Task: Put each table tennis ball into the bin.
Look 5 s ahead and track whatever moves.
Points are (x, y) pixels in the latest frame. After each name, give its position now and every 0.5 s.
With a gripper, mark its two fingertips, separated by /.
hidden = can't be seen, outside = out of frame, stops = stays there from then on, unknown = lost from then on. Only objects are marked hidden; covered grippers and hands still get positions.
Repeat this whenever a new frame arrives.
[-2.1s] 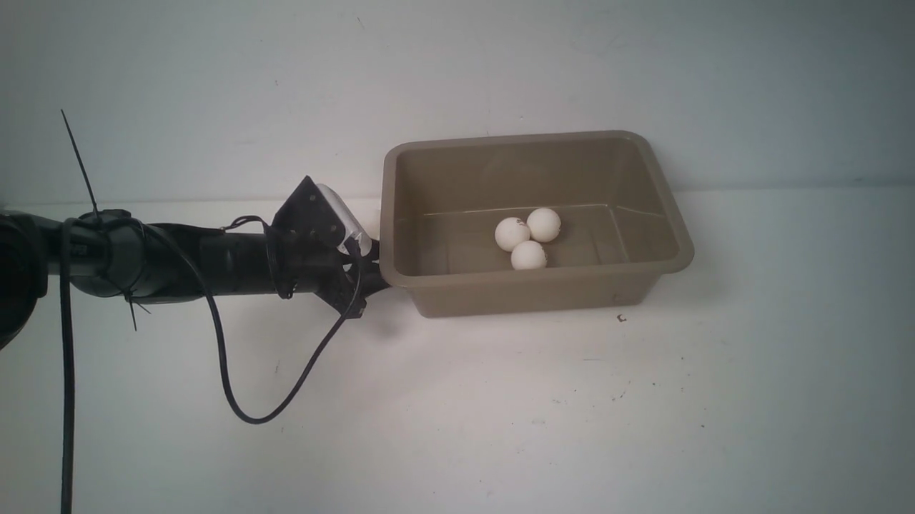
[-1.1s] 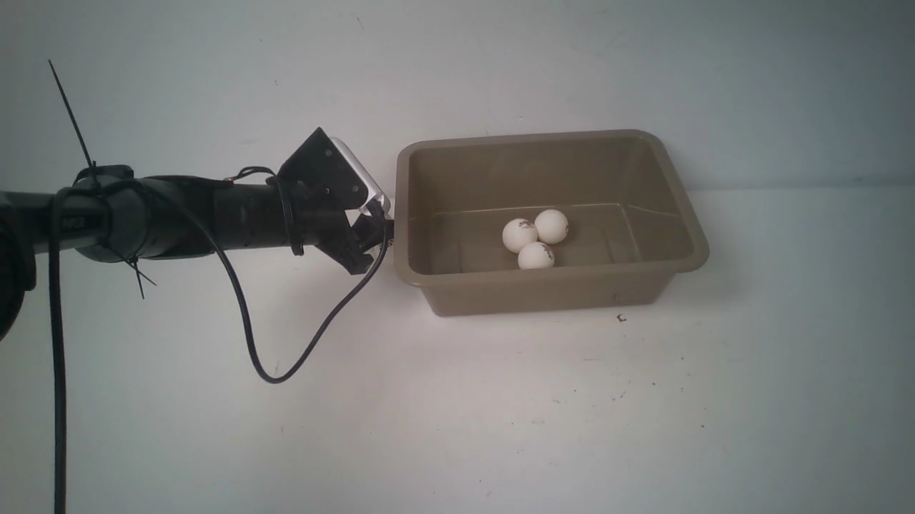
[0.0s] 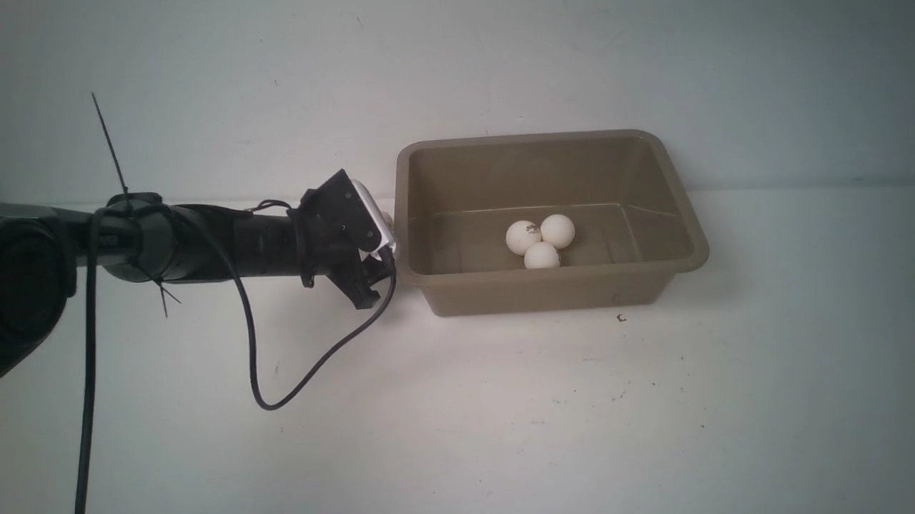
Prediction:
white table tennis ball: hidden hidden hidden hidden (452, 256) (482, 234) (528, 218) (559, 210) (575, 209) (577, 209) (562, 210)
white table tennis ball: (382, 226) hidden hidden hidden hidden hidden hidden (362, 221) stops
robot's left gripper: (389, 232)/(406, 261) (406, 242)/(420, 267) (363, 193)/(381, 217) (409, 171)/(424, 197) (461, 205)/(475, 237) (401, 115)/(433, 147) (256, 120)/(293, 148) (331, 190)/(356, 215) (344, 188)/(370, 216) (348, 193)/(374, 218) (358, 207)/(377, 225)

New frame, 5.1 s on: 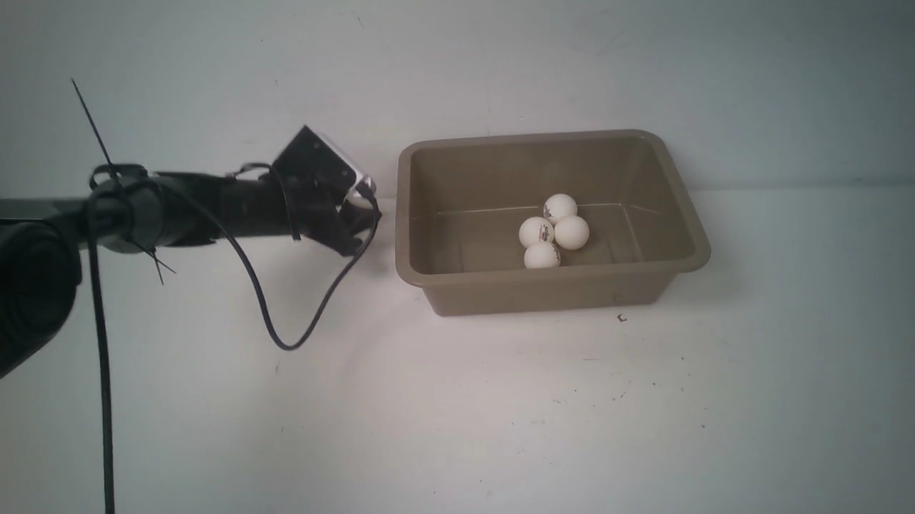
white table tennis ball: (360, 214) (398, 141) (475, 210) (482, 225) (492, 240) (510, 256) (512, 261) stops
robot's left gripper: (358, 197)/(377, 215) (391, 91)/(409, 113) (472, 199)/(487, 224) (432, 58)/(469, 93) outside outside outside outside outside outside outside
robot's right gripper: outside outside outside outside outside outside outside outside (896, 447)/outside outside outside

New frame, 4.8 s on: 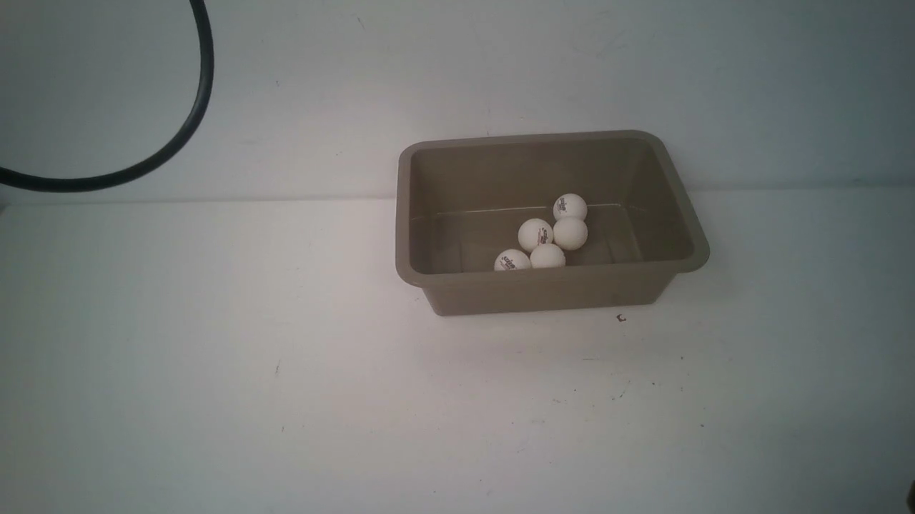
robot's left gripper: outside outside outside (336, 134)/(370, 151) (212, 93)/(256, 111) (44, 183)/(110, 193) (7, 466)/(73, 471) outside outside stops

